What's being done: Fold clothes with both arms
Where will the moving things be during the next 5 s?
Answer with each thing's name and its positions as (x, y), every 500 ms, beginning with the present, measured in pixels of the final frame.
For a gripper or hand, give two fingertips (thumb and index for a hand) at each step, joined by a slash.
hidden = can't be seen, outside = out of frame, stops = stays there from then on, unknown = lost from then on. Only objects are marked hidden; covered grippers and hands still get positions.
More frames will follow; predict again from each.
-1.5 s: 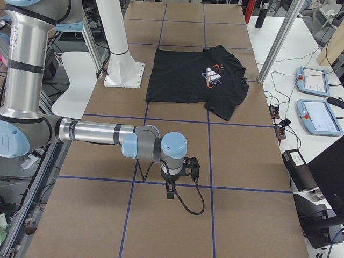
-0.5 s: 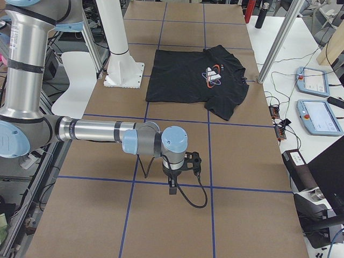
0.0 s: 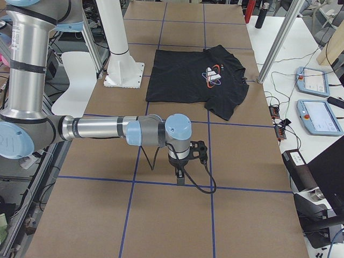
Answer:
green-handled reacher stick: hidden hidden hidden hidden hidden hidden hidden (30, 141) (34, 135) (39, 129) (47, 124)
hand on the left: outside outside outside outside outside outside outside (28, 111)/(24, 115) (38, 105)/(34, 110) (47, 99)/(44, 105) (53, 95)/(50, 100)
robot's right gripper: (188, 156)/(192, 174) (203, 143)/(209, 161) (212, 126)/(219, 141) (221, 108)/(225, 121) (226, 107)/(228, 120) (226, 108)/(227, 119) (228, 110)/(230, 120) (228, 113)/(229, 122) (229, 116)/(229, 118) (230, 111)/(230, 111) (229, 98)/(229, 98)

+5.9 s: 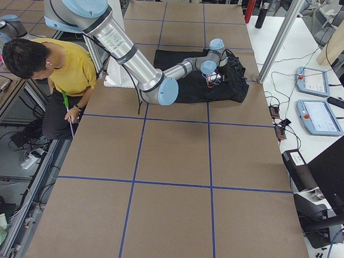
pink plush toy: (16, 56) (16, 56) (16, 56) (16, 56) (16, 56) (16, 56) (16, 56) (16, 56) (16, 56) (19, 58) (31, 65)
hand on the left: (55, 90)/(53, 95) outside outside outside outside (51, 93)/(49, 96) (56, 94)/(54, 99) (60, 96)/(59, 101) (61, 97)/(60, 102) (59, 95)/(57, 100) (54, 87)/(50, 93)
hand on the right: (66, 118)/(69, 122) (68, 121)/(72, 125) (70, 123)/(75, 128) (70, 123)/(75, 128) (70, 123)/(75, 128) (70, 121)/(74, 126) (67, 114)/(70, 119) (64, 106)/(66, 112) (47, 80)/(46, 84) (27, 53)/(24, 56) outside
robot's left gripper: outside outside outside outside (220, 7)/(218, 11) (221, 28)/(221, 32) (221, 40)/(221, 45) (220, 43)/(220, 47) stops
robot's right gripper: (227, 83)/(227, 83) (228, 82)/(228, 82) (228, 78)/(227, 82) (228, 72)/(227, 81) (218, 79)/(218, 89) (208, 99)/(210, 110) (205, 108)/(208, 121) stops

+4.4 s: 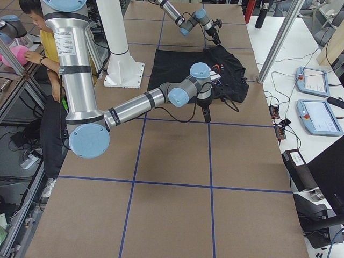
pink plush toy: (16, 56) (28, 63) (40, 71) (52, 78) (56, 70) (59, 63) (62, 71) (60, 68) (58, 64) stops
hand on the left: (61, 97)/(59, 102) (55, 89)/(52, 95) (50, 82)/(46, 87) (44, 74)/(39, 80) (48, 70)/(46, 76) (51, 66)/(52, 72) (53, 67)/(55, 73) (51, 62)/(53, 69) (48, 58)/(51, 65) (47, 57)/(50, 65) (46, 59)/(50, 69)
hand on the right: (27, 53)/(24, 56) outside outside outside outside outside outside outside outside outside (60, 63)/(57, 69)
robot's left gripper: (220, 44)/(220, 47) (220, 44)/(220, 47) (220, 45)/(220, 47) (220, 46)/(220, 46) (221, 45)/(221, 45) (227, 47)/(227, 47) (226, 55)/(226, 55) (224, 62)/(224, 62) (224, 63)/(224, 63) (224, 61)/(225, 63) (215, 49)/(215, 53)
robot's right gripper: (205, 109)/(208, 122) (205, 109)/(208, 122) (205, 109)/(208, 122) (205, 109)/(208, 122) (205, 109)/(208, 122) (205, 109)/(208, 122) (205, 109)/(208, 122) (205, 109)/(208, 122) (205, 109)/(208, 122) (205, 109)/(208, 121) (204, 102)/(205, 115)

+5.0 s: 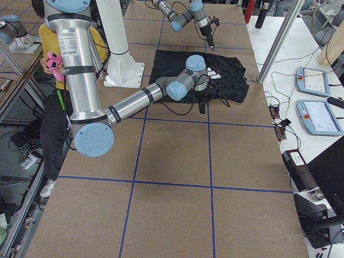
pink plush toy: (57, 66) (58, 66) (58, 65) (57, 65) (56, 66) (59, 70) (55, 67) (51, 63) (50, 61) stops
hand on the left: (46, 60)/(50, 69) (46, 60)/(51, 68) (47, 61)/(51, 69) (47, 63)/(52, 72) (47, 65)/(52, 74) (46, 63)/(49, 71) (42, 62)/(45, 70) (38, 61)/(41, 69) (38, 60)/(41, 68) (40, 60)/(44, 67) (42, 60)/(46, 68)
hand on the right: (60, 63)/(57, 69) (61, 59)/(57, 67) (61, 58)/(57, 67) (62, 59)/(58, 69) (64, 62)/(59, 72) (66, 70)/(60, 78) (64, 65)/(59, 72) (62, 60)/(58, 66) (61, 57)/(58, 63) (62, 55)/(58, 61) (62, 54)/(59, 59)
robot's left gripper: (214, 47)/(213, 51) (196, 36)/(195, 39) (178, 41)/(176, 44) (162, 46)/(161, 50) (160, 47)/(158, 52) (159, 48)/(158, 53) stops
robot's right gripper: (203, 100)/(204, 113) (190, 85)/(188, 98) (167, 85)/(165, 97) (160, 87)/(158, 98) stops

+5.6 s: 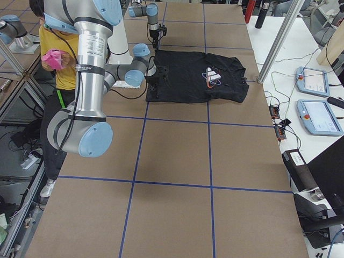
black T-shirt: (196, 77) (196, 77) (196, 77) (196, 77) (196, 77) (196, 77) (196, 77) (195, 77) (195, 77) (193, 76) (187, 73)
pink plush toy: (53, 59) (55, 56) (57, 55) (59, 56) (60, 58) (59, 59) (58, 60) (57, 62) (57, 65) stops
hand on the left: (44, 61)/(48, 68) (45, 58)/(51, 65) (47, 55)/(53, 61) (50, 53)/(54, 57) (51, 52)/(54, 56) (48, 54)/(52, 59) (46, 55)/(51, 61) (46, 58)/(51, 64) (46, 61)/(51, 68) (46, 64)/(51, 71) (45, 64)/(50, 72)
hand on the right: (61, 53)/(59, 58) (62, 51)/(59, 57) (64, 52)/(59, 58) (66, 55)/(60, 62) (67, 57)/(61, 65) (66, 58)/(60, 66) (66, 59)/(60, 67) stops
robot's left gripper: (157, 51)/(156, 53) (156, 52)/(156, 52) (156, 51)/(156, 51) (156, 52)/(156, 52) (156, 52)/(156, 52) (156, 52)/(156, 52) (156, 52)/(156, 52) (156, 52)/(156, 52) (155, 51)/(155, 51) (152, 44)/(152, 44) (146, 31)/(146, 31)
robot's right gripper: (159, 87)/(158, 98) (159, 87)/(158, 98) (158, 87)/(156, 98) (150, 90)/(148, 101) (150, 94)/(148, 103) (150, 96)/(148, 101) (149, 97)/(148, 101) (148, 97)/(148, 101) (148, 99)/(148, 99) (148, 90)/(148, 90) (141, 78)/(141, 78)

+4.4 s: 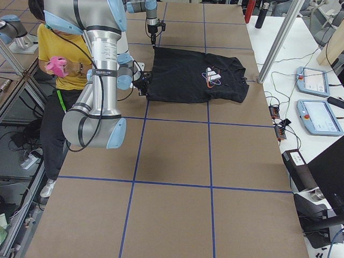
black T-shirt: (195, 76) (189, 73) (182, 71) (182, 71) (188, 73) (191, 74) (194, 75) (197, 75) (200, 75) stops
pink plush toy: (57, 66) (56, 66) (56, 67) (55, 68) (54, 69) (53, 68) (52, 65) (51, 62) (47, 58) (48, 58) (50, 59)
hand on the left: (47, 63)/(52, 70) (45, 64)/(50, 71) (44, 64)/(49, 72) (43, 66)/(47, 73) (41, 68)/(44, 75) (41, 66)/(42, 71) (42, 60)/(41, 65) (42, 54)/(39, 59) (41, 59)/(45, 65) (42, 60)/(47, 67) (43, 61)/(48, 67)
hand on the right: (63, 59)/(62, 66) (65, 60)/(62, 66) (66, 62)/(62, 67) (66, 62)/(62, 67) (64, 62)/(61, 67) (63, 60)/(60, 65) (62, 56)/(59, 61) (60, 52)/(57, 57) (58, 52)/(55, 56) (58, 50)/(54, 55) (57, 49)/(53, 53)
robot's left gripper: (154, 47)/(154, 48) (148, 34)/(148, 34) (141, 27)/(141, 27) (148, 30)/(148, 30) (170, 34)/(170, 34) (187, 32)/(187, 32) (196, 32)/(196, 32) (202, 35)/(202, 35) (209, 40)/(209, 40) (215, 46)/(215, 46) (217, 51)/(217, 51)
robot's right gripper: (148, 94)/(148, 95) (143, 80)/(143, 80) (134, 74)/(133, 75) (139, 73)/(139, 73) (159, 73)/(159, 73) (173, 73)/(173, 73) (190, 75)/(190, 75) (204, 78)/(204, 78) (216, 82)/(216, 82) (223, 89)/(222, 89) (223, 94)/(223, 94)

